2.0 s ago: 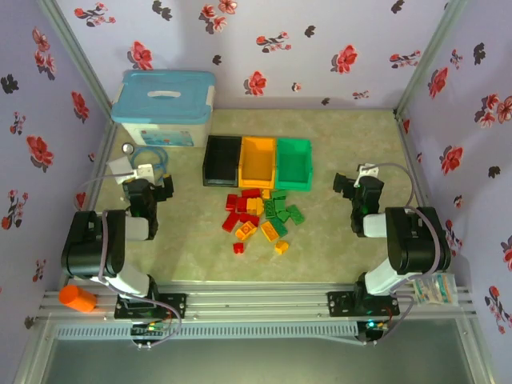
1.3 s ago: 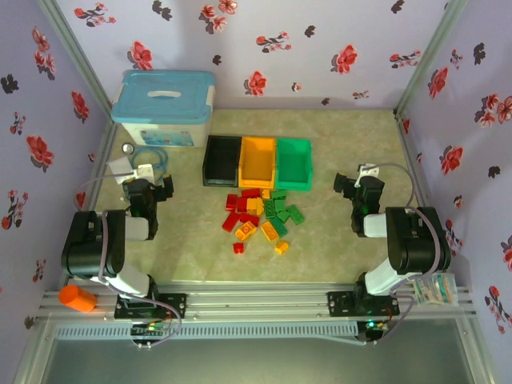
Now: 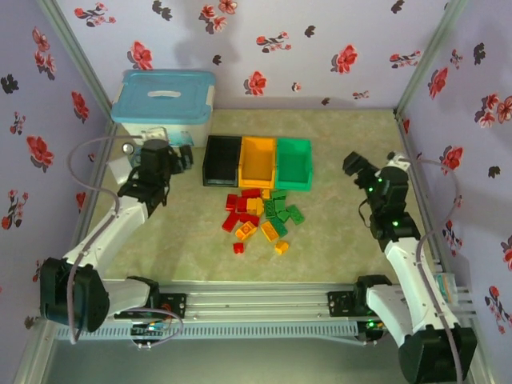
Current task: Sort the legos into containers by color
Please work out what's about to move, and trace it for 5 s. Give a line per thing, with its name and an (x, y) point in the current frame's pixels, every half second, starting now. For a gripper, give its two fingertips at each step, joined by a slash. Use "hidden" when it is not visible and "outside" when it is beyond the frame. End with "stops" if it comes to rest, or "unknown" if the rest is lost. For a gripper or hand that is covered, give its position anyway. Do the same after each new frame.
long red brick: (230, 222) (230, 222) (230, 222) (231, 221) (231, 220) hidden (229, 208) (223, 176) (221, 158) (222, 161) (223, 164)
robot's left gripper: (153, 154)/(183, 148) (199, 216)/(222, 219) (208, 227)/(227, 230) (217, 224)/(232, 228) (222, 224)/(235, 227) (229, 225)/(236, 228) (221, 213)/(229, 215) (215, 171)/(223, 171) (207, 162)/(227, 162) (207, 182)/(227, 182) (223, 223)/(242, 226)
robot's right gripper: (355, 155)/(377, 170) (316, 184)/(339, 194) (305, 195)/(325, 201) (305, 196)/(325, 202) (306, 196)/(324, 202) (306, 199)/(324, 204) (306, 200)/(323, 206) (303, 203)/(320, 209) (304, 203)/(321, 209) (299, 209)/(316, 214) (294, 211)/(312, 216)

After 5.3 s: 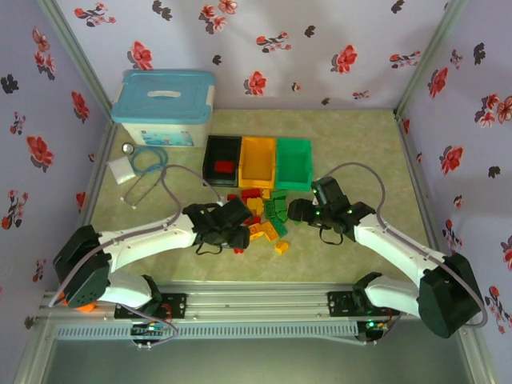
small red brick: (238, 248) hidden hidden hidden hidden hidden (226, 154) (230, 154) stops
robot's left gripper: (226, 237)/(243, 239) (230, 246)/(245, 246) (232, 247)/(244, 248) (234, 243)/(242, 243) (214, 192)/(223, 191) (209, 158)/(217, 156) (209, 150)/(228, 147) (212, 179)/(231, 179) (218, 205)/(234, 205) (213, 216)/(229, 216) (211, 219)/(225, 219)

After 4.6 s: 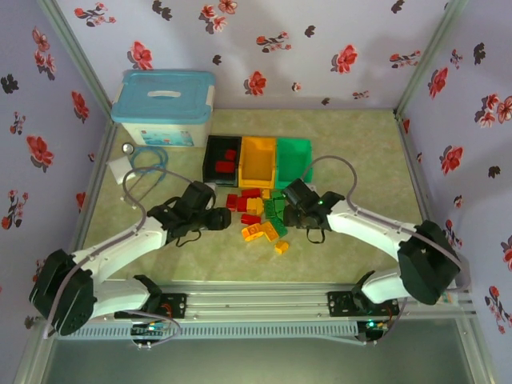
robot's left gripper: (212, 216)/(228, 217) (211, 219)/(225, 219) (210, 221)/(224, 221) (210, 220)/(223, 220) (210, 222)/(222, 222) (211, 224)/(224, 225) (211, 225)/(223, 226) stops
robot's right gripper: (291, 218)/(307, 219) (296, 219)/(312, 219) (293, 220)/(308, 219) (294, 219)/(300, 219) (291, 203)/(298, 203) (295, 170)/(302, 170) (288, 169)/(304, 169) (282, 208)/(299, 208) (274, 211)/(290, 212) (276, 214)/(288, 215) (281, 201)/(291, 202)

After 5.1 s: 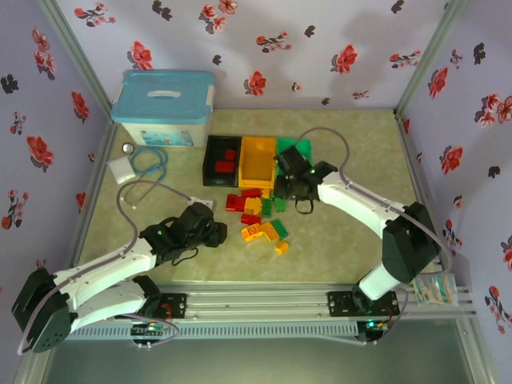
robot's left gripper: (212, 227)/(224, 229) (212, 224)/(224, 226) (232, 214)/(246, 217) (253, 214)/(269, 216) (261, 213)/(277, 216) (262, 213)/(278, 217) (257, 210)/(274, 214) (261, 212)/(272, 215) (264, 213)/(272, 215) (282, 176)/(290, 178) (277, 164)/(294, 169)
robot's right gripper: (281, 190)/(292, 191) (290, 168)/(300, 169) (282, 169)/(310, 173) (301, 186)/(329, 194) (303, 186)/(330, 195) (303, 186)/(330, 195) (303, 186)/(329, 196) (304, 191)/(330, 200) (306, 190)/(332, 199) (317, 190)/(343, 200) (331, 197)/(358, 208)

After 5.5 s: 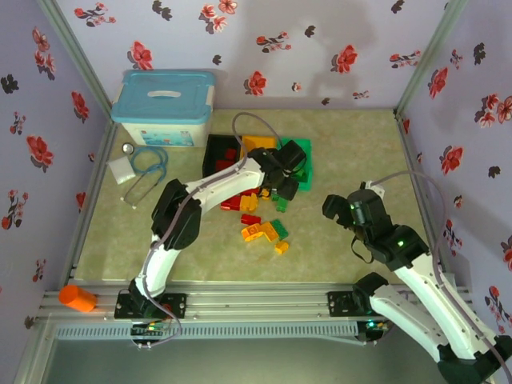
small green brick: (282, 205) (282, 205) hidden hidden hidden (287, 162) hidden (287, 162) stops
robot's left gripper: (271, 184)/(288, 192) (274, 196)/(290, 203) (275, 203)/(290, 209) (278, 208)/(286, 211) (292, 169)/(300, 172) (278, 154)/(298, 160) (263, 153)/(285, 160) (229, 187)/(250, 191) (214, 203)/(234, 206) (208, 206)/(228, 207) (207, 207)/(226, 208)
robot's right gripper: (331, 201)/(358, 212) (330, 202)/(356, 213) (330, 203)/(356, 214) (330, 202)/(356, 214) (332, 202)/(358, 213) (335, 204)/(361, 216) (317, 208)/(343, 217) (289, 215)/(312, 217) (281, 223)/(293, 222) (283, 222)/(292, 221) (298, 215)/(312, 216)

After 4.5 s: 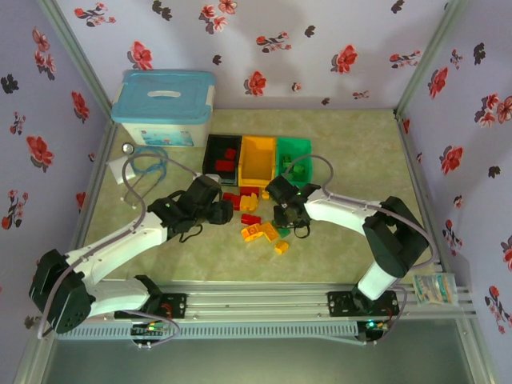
long teal-green brick: (281, 228) (283, 227) (283, 227) (284, 227) (284, 219) (279, 187) (284, 168) hidden hidden hidden (286, 163)
robot's left gripper: (208, 206)/(228, 207) (207, 207)/(226, 208) (205, 206)/(224, 208) (203, 207)/(222, 208) (202, 207)/(221, 208) (200, 214)/(217, 215) (199, 222)/(216, 222) stops
robot's right gripper: (283, 222)/(292, 221) (297, 215)/(312, 216) (279, 223)/(299, 221) (278, 226)/(295, 224) (282, 224)/(290, 223) (284, 181)/(292, 181) (282, 154)/(303, 155) (277, 188)/(297, 188) (275, 195)/(292, 195) (272, 191)/(288, 192) (274, 196)/(285, 198)

